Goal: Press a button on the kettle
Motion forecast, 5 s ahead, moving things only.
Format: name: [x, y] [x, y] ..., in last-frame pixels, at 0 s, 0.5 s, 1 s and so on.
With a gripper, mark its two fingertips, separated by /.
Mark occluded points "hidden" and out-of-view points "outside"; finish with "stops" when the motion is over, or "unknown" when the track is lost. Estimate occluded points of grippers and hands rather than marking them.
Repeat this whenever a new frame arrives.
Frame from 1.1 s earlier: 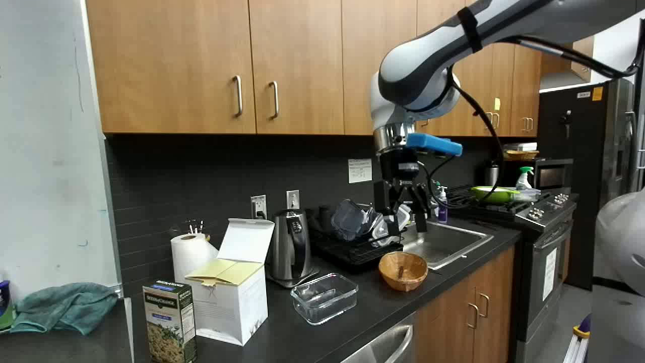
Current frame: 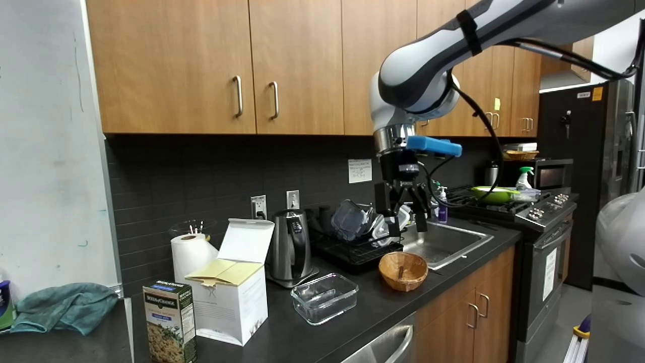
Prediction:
gripper: [421, 232]/[396, 237] [413, 226]/[390, 234] [395, 226]/[381, 232] [374, 228]/[373, 228] [361, 221]/[361, 221] [345, 225]/[344, 226] [332, 229]/[332, 229] [325, 224]/[325, 224] [318, 223]/[318, 223] [307, 229]/[307, 229] [305, 228]/[305, 228]

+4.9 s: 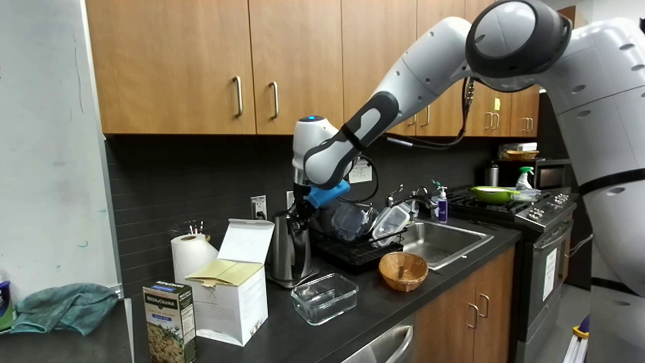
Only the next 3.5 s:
gripper: [305, 228]/[305, 228] [304, 229]/[304, 229] [299, 232]/[299, 232] [300, 233]/[300, 233] [299, 234]/[299, 234] [299, 236]/[298, 236] [307, 237]/[307, 237] [318, 245]/[318, 245]

